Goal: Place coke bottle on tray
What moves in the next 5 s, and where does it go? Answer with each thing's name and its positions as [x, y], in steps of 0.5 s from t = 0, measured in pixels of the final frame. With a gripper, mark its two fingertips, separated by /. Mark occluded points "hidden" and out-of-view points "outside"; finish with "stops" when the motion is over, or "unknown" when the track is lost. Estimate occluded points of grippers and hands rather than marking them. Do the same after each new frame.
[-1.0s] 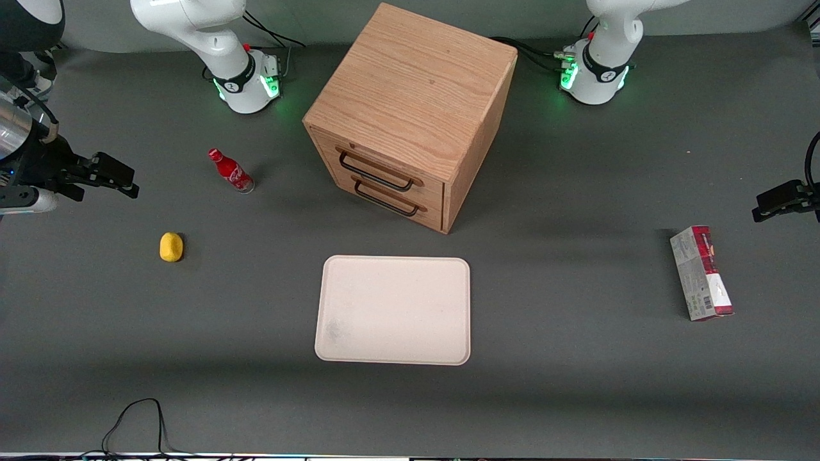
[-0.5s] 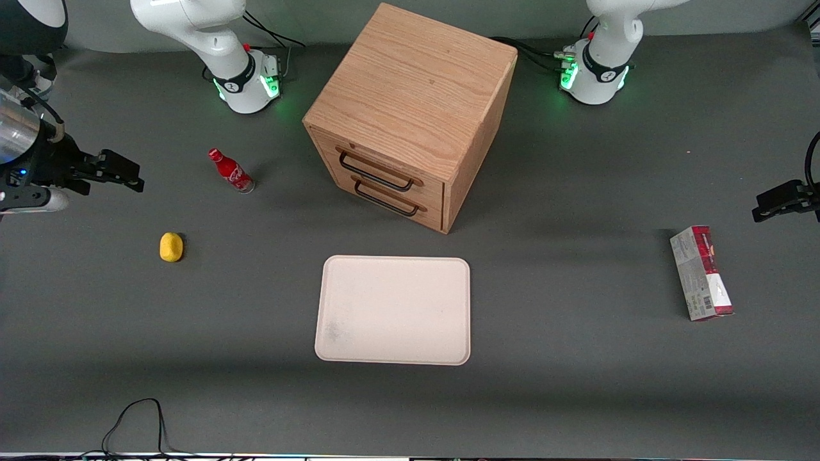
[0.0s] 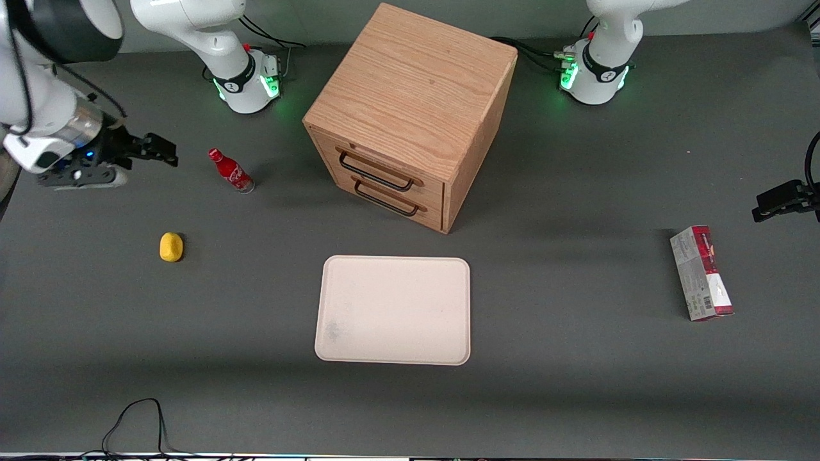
red coke bottle: [232, 172] [232, 172] [232, 172] [232, 172] [232, 172] [232, 172] [225, 182] [218, 193] [190, 206] [157, 238] [214, 276]
gripper: [132, 166]/[174, 163] [179, 158]/[215, 155] [195, 158]/[228, 154] [193, 163]/[226, 160] [196, 163]/[229, 160] [201, 164]/[226, 162] [209, 165]/[221, 165] [202, 176]/[215, 176] [168, 192]/[183, 192] [115, 228]/[134, 228] [179, 260]/[199, 257]

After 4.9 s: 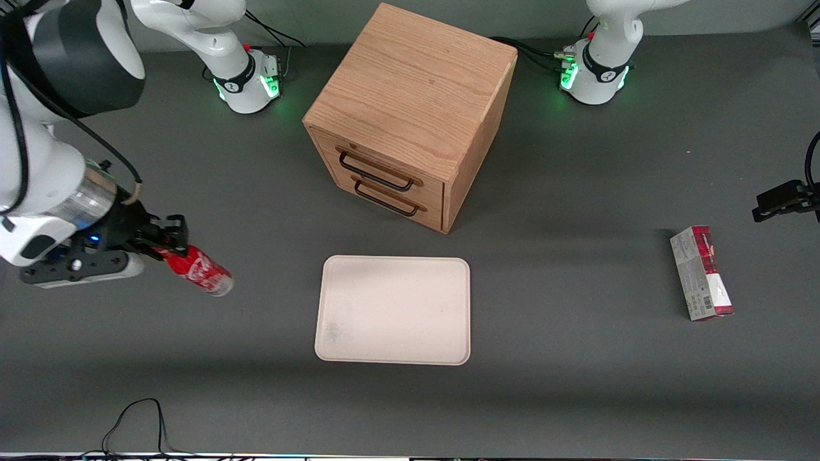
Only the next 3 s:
red coke bottle: [199, 269] [296, 314] [325, 334] [330, 339] stops
gripper: [165, 255]/[185, 253] [277, 307]/[295, 304] [304, 324]/[320, 321] [311, 330]/[327, 327] [306, 333]/[338, 329] [271, 327]/[314, 324] [155, 267]/[203, 263]

